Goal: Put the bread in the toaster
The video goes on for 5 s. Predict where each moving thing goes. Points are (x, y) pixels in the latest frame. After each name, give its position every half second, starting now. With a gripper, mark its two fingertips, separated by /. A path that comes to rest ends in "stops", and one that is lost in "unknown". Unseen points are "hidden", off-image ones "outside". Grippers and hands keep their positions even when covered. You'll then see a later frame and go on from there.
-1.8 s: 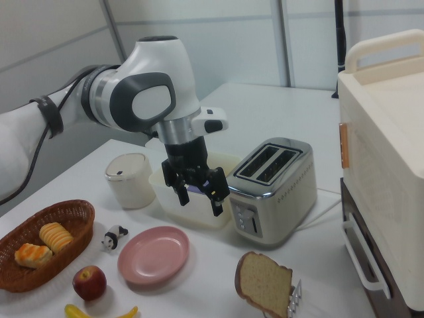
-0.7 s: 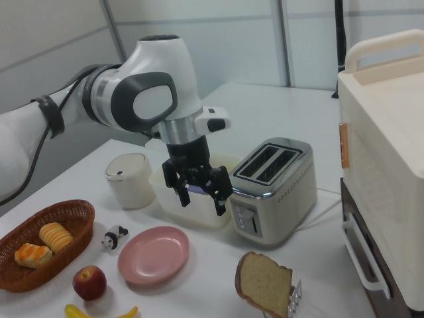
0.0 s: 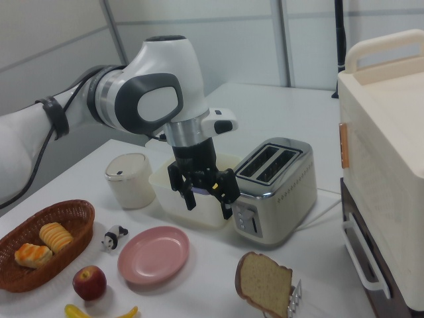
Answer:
slice of bread: (264, 284) (264, 284) (264, 284) (264, 284) (265, 283) (266, 280) (266, 277) (268, 245) (269, 211) (270, 178) (272, 145)
gripper: (228, 217)/(195, 209) (229, 216)/(195, 208) (221, 212)/(187, 204) (224, 234)/(191, 227) (242, 259)/(208, 254) (255, 278)/(230, 276) (249, 269)/(246, 269) (257, 244)/(254, 244) (251, 197)/(248, 197) (249, 170)/(246, 169) (257, 137)/(255, 135)

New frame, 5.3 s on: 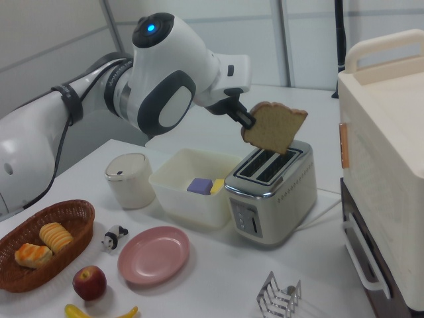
slice of bread: (273, 127) (267, 132) (260, 137) (256, 146) (253, 155) (250, 156) (247, 156) (244, 156) (251, 161) (259, 165) (263, 168)
gripper: (251, 125)/(249, 123) (239, 130)/(237, 128) (241, 136)/(239, 135) (241, 142)/(239, 140) (237, 156)/(235, 155) (233, 156)/(231, 154) (229, 161)/(227, 159) (225, 161)/(223, 160) (235, 162)/(228, 157) (242, 165)/(218, 148) (239, 155)/(214, 137)

